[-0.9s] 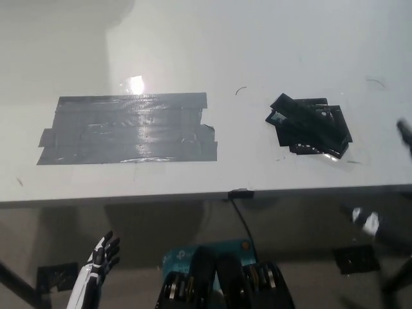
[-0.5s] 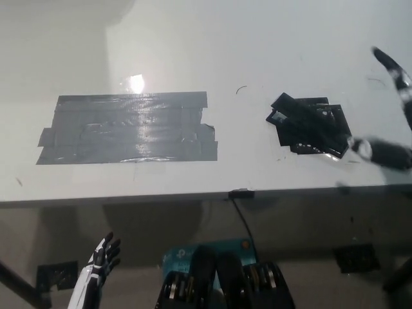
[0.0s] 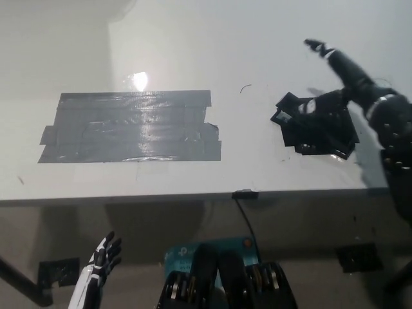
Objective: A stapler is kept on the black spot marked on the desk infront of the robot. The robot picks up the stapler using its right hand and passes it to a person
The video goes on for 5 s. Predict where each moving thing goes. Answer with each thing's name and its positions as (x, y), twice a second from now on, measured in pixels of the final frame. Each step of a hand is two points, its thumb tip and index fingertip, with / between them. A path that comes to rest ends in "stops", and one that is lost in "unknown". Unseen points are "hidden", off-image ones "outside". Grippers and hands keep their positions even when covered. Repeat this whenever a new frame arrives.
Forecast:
black stapler: (308, 126) (308, 126) (308, 126) (314, 121) (322, 113) (328, 111) (325, 115) (317, 114) (297, 68) (240, 5) (216, 15)
left robot hand: (102, 250)/(113, 233) (102, 250)/(113, 232) (102, 249)/(113, 231) (102, 246)/(113, 227) (102, 242)/(114, 223) (102, 242)/(114, 223) (103, 243)/(114, 225) (104, 244)/(115, 226) (104, 241)/(115, 223) (104, 237)/(116, 218) (104, 235)/(116, 216)
right robot hand: (299, 109)/(306, 42) (281, 145)/(287, 88) (282, 144)/(295, 88) (290, 130)/(302, 87) (300, 117)/(311, 84) (312, 103)/(325, 80) (310, 92)/(330, 87) (303, 86)/(325, 89) (291, 49)/(308, 46) outside (217, 16)/(225, 1)
human hand: outside outside outside outside outside outside (247, 31)/(230, 54) (255, 54)/(234, 81) (267, 71)/(241, 102) (266, 70)/(245, 108) (265, 50)/(245, 84)

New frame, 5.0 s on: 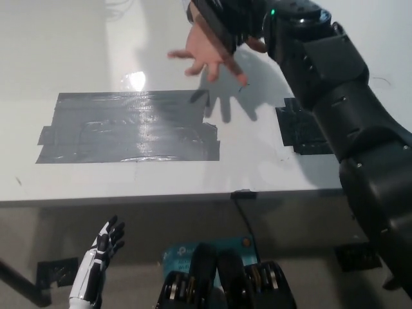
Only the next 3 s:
black stapler: (216, 15) (190, 7) (174, 3) hidden hidden hidden hidden
left robot hand: (104, 235)/(116, 216) (105, 231)/(116, 211) (106, 229)/(117, 209) (107, 230)/(118, 211) (107, 236)/(118, 218) (107, 252)/(117, 237) (107, 259)/(117, 243)
right robot hand: (217, 16)/(225, 1) (201, 35)/(212, 2) (192, 47)/(203, 3) outside (300, 116)/(303, 51) (307, 256)/(303, 178) (285, 295)/(300, 214)
human hand: (265, 50)/(245, 84) (218, 20)/(206, 38) (191, 2)/(182, 10) outside outside outside outside

